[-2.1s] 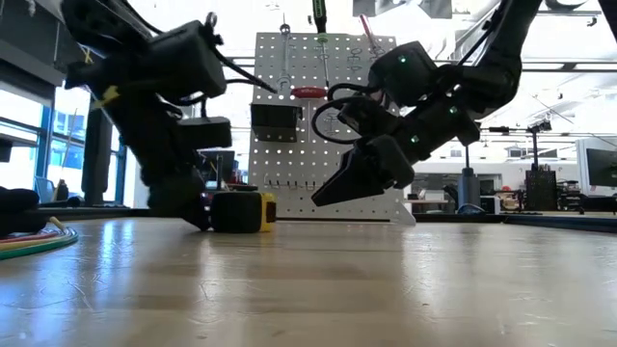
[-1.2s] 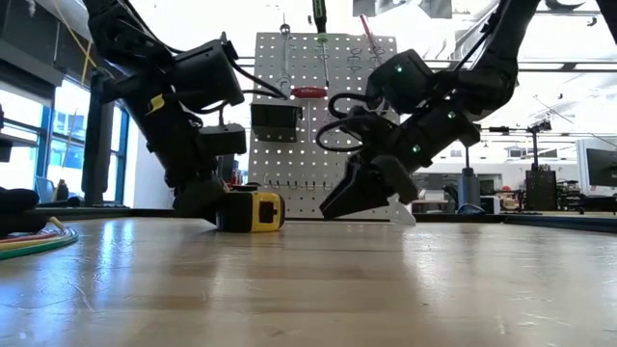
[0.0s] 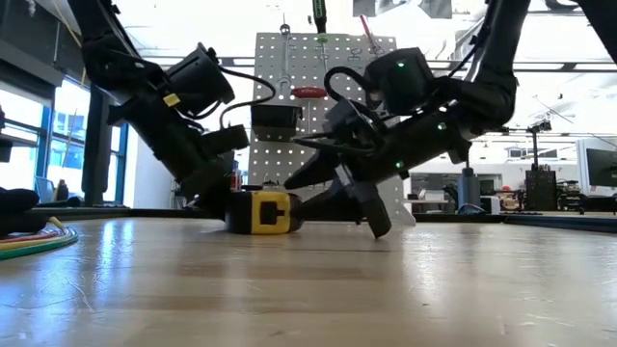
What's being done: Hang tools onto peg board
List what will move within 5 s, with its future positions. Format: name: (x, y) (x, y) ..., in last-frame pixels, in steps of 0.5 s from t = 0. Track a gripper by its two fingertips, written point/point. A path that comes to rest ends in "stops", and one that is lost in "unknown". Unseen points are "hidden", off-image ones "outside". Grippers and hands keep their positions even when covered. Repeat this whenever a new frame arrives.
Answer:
black and yellow tape measure: (263, 213) (253, 212) (255, 212) (273, 212) (279, 212) (280, 212) (274, 199) (271, 190) (273, 196) (274, 204) (277, 211)
robot's left gripper: (236, 233)/(237, 238) (241, 232)/(243, 235) (239, 231)/(240, 234) (230, 213)/(227, 215) (239, 219)/(239, 222) (247, 224)/(248, 228) (248, 223)/(249, 226) (250, 217)/(251, 219) (248, 219)/(248, 217) (235, 229)/(235, 225) (229, 192)/(228, 192)
robot's right gripper: (297, 220)/(290, 194) (283, 239)/(279, 215) (290, 241)/(288, 219) (320, 230)/(315, 214) (327, 231)/(313, 223) (316, 228)/(307, 217) (315, 210)/(311, 206) (313, 185)/(311, 184) (314, 187)/(312, 186) (296, 163)/(295, 163) (319, 173)/(315, 172)

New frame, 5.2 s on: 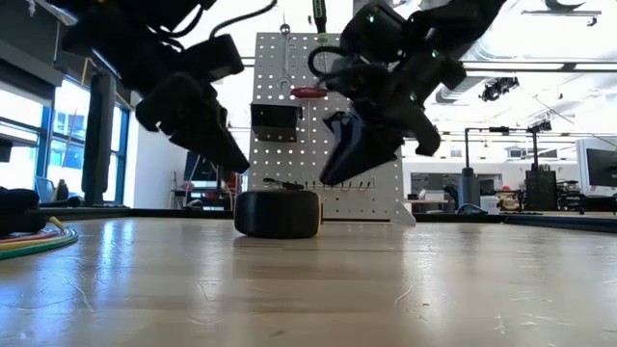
black and yellow tape measure: (278, 214) (278, 214) (282, 214) (284, 213) (284, 213) (283, 211) (284, 209) (290, 209) (295, 206) (295, 202) (294, 199)
robot's left gripper: (246, 167)/(244, 169) (247, 183)/(243, 195) (247, 206)/(245, 220) (253, 185)/(248, 201) (257, 192)/(251, 205) (253, 199)/(247, 211) (256, 203)/(250, 214) (261, 205)/(254, 215) (263, 204)/(257, 214) (265, 204)/(260, 213) (265, 209)/(260, 217)
robot's right gripper: (328, 182)/(323, 180) (343, 216)/(330, 207) (329, 234)/(321, 227) (333, 237)/(326, 231) (331, 234)/(324, 231) (324, 210)/(317, 211) (319, 188)/(312, 190) (317, 165)/(311, 168) (317, 182)/(312, 182) (310, 190)/(307, 189) (310, 201)/(308, 200)

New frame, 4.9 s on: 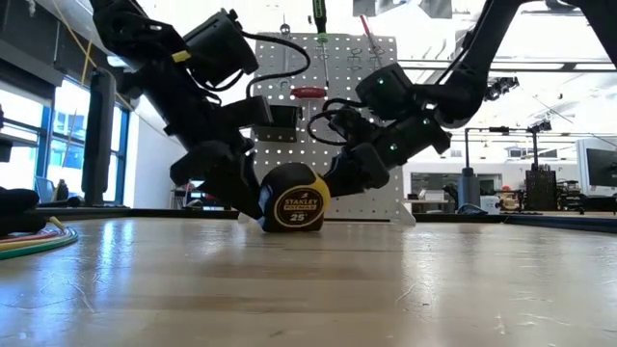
black and yellow tape measure: (294, 199) (295, 199) (297, 200) (297, 200) (297, 200) (297, 200) (298, 200) (300, 200) (300, 200) (297, 197) (282, 182)
robot's left gripper: (264, 208)/(259, 217) (268, 212)/(262, 218) (266, 222)/(262, 227) (257, 225)/(255, 231) (252, 200)/(250, 203) (257, 189)/(260, 191) (263, 178)/(269, 180) (272, 192)/(280, 195) (276, 196)/(287, 201) (277, 198)/(286, 203) (265, 175)/(271, 182)
robot's right gripper: (307, 198)/(306, 197) (316, 210)/(314, 209) (331, 227)/(329, 225) (337, 232)/(334, 230) (351, 235)/(344, 234) (351, 229)/(341, 230) (336, 192)/(325, 194) (329, 185)/(317, 186) (317, 190)/(306, 189) (316, 198)/(309, 197) (295, 179)/(290, 177)

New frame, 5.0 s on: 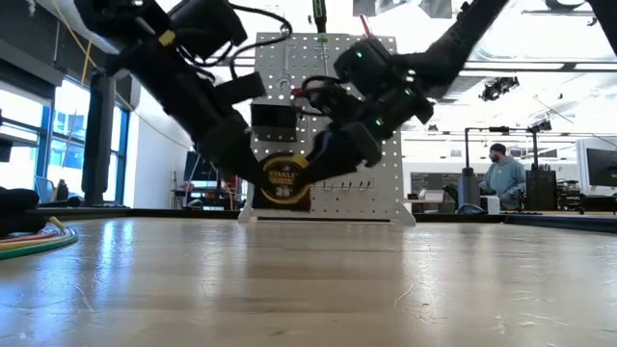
black and yellow tape measure: (282, 182) (271, 122) (271, 83) (274, 80) (275, 83) (276, 82) (277, 80) (277, 80) (276, 82) (275, 90) (277, 98)
robot's left gripper: (265, 175)/(271, 182) (255, 106)/(259, 109) (253, 75)/(259, 78) (258, 74)/(263, 74) (257, 79)/(263, 77) (258, 77)/(264, 75) (260, 73)/(266, 71) (262, 72)/(269, 68) (259, 76)/(266, 71) (252, 88)/(259, 84) (252, 99)/(259, 98)
robot's right gripper: (295, 179)/(290, 177) (279, 109)/(278, 109) (277, 79)/(279, 79) (282, 79)/(284, 81) (283, 80)/(286, 84) (283, 79)/(285, 84) (282, 77)/(284, 81) (286, 73)/(288, 78) (286, 73)/(288, 79) (281, 85)/(284, 91) (284, 91)/(287, 97)

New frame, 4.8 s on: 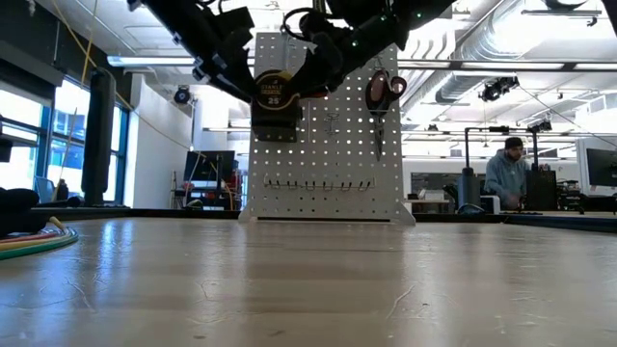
black and yellow tape measure: (275, 95) (279, 101) (281, 105) (281, 108) (281, 105) (273, 74) (267, 67) (268, 85) (272, 97) (274, 101) (276, 102)
robot's left gripper: (252, 101)/(260, 99) (251, 100)/(258, 99) (250, 100)/(258, 99) (249, 103)/(256, 101) (246, 105)/(254, 104) (237, 106)/(244, 106) (229, 104)/(236, 101) (231, 108)/(237, 104) (231, 107)/(238, 103) (231, 107)/(238, 103) (241, 116)/(248, 111)
robot's right gripper: (283, 90)/(286, 95) (285, 93)/(288, 98) (287, 98)/(291, 103) (287, 103)/(290, 107) (287, 102)/(290, 107) (289, 71)/(291, 78) (279, 53)/(282, 63) (275, 80)/(280, 88) (280, 91)/(285, 97) (282, 93)/(286, 100) (283, 95)/(287, 101)

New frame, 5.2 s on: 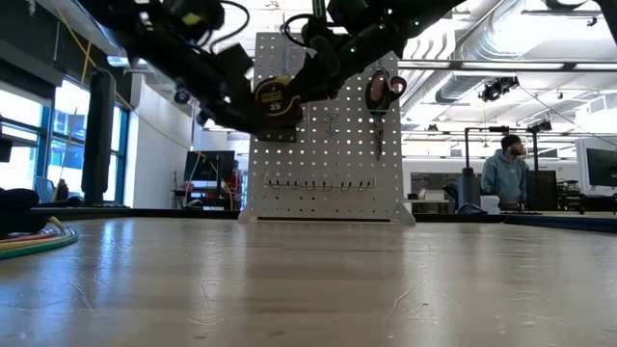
robot's left gripper: (260, 130)/(269, 124) (256, 139)/(268, 137) (245, 147)/(257, 139) (274, 166)/(287, 156) (276, 147)/(288, 141) (275, 126)/(287, 122) (272, 131)/(283, 125) (272, 131)/(283, 125) (272, 134)/(284, 129) (271, 140)/(283, 136) (271, 146)/(283, 142)
robot's right gripper: (283, 95)/(287, 101) (284, 96)/(288, 102) (282, 92)/(286, 99) (281, 91)/(285, 99) (282, 93)/(286, 100) (282, 91)/(286, 99) (284, 95)/(287, 102) (283, 96)/(287, 102) (282, 94)/(285, 100) (281, 92)/(285, 98) (287, 76)/(291, 81)

